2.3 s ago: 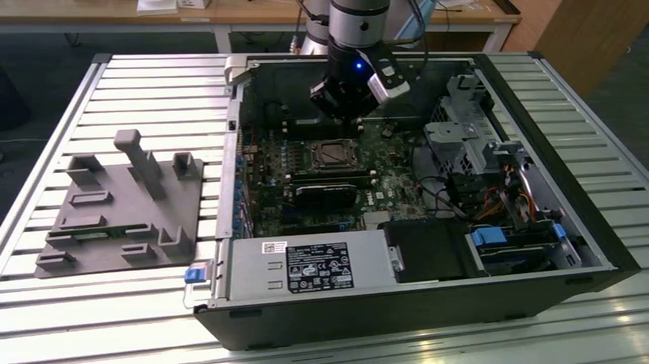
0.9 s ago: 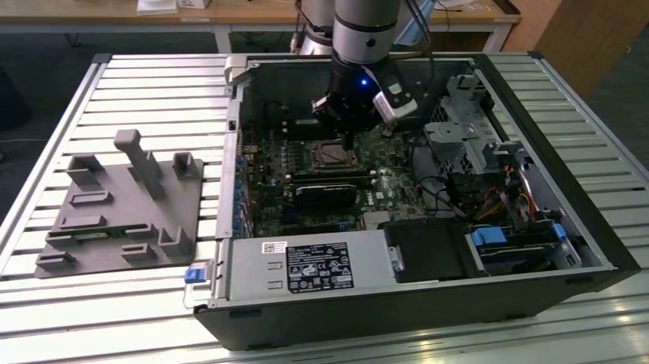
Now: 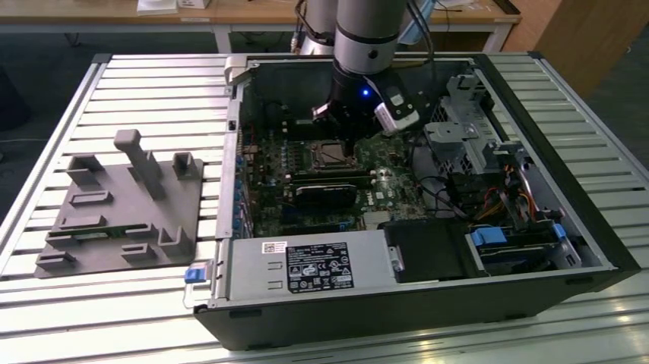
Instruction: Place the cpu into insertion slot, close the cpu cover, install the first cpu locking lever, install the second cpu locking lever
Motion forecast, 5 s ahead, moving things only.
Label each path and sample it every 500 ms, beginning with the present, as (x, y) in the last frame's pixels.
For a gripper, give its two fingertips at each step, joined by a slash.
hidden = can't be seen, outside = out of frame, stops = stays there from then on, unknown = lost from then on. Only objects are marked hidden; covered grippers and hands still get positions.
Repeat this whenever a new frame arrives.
gripper: (347, 158)/(346, 158) (347, 162)/(347, 162) (342, 163)/(342, 163) (341, 161)/(340, 161) (338, 164)/(337, 164) (327, 166)/(326, 166) (325, 168)/(324, 168) (325, 169)/(324, 169) stops

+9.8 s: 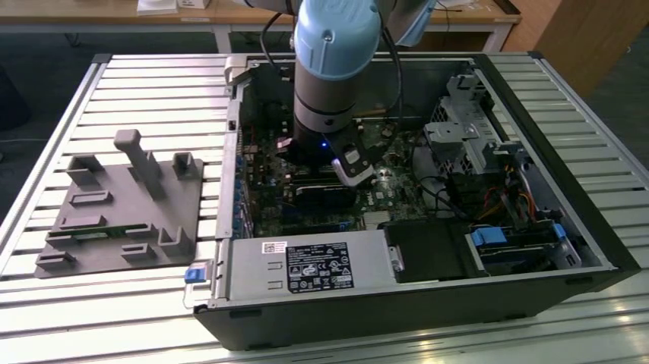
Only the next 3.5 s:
gripper: (314, 175)/(313, 175) (313, 174)/(312, 174) (311, 174)/(310, 174) (310, 174)/(309, 174) (310, 173)/(309, 173) (310, 169)/(309, 169) (310, 163)/(310, 163) (310, 157)/(310, 157)

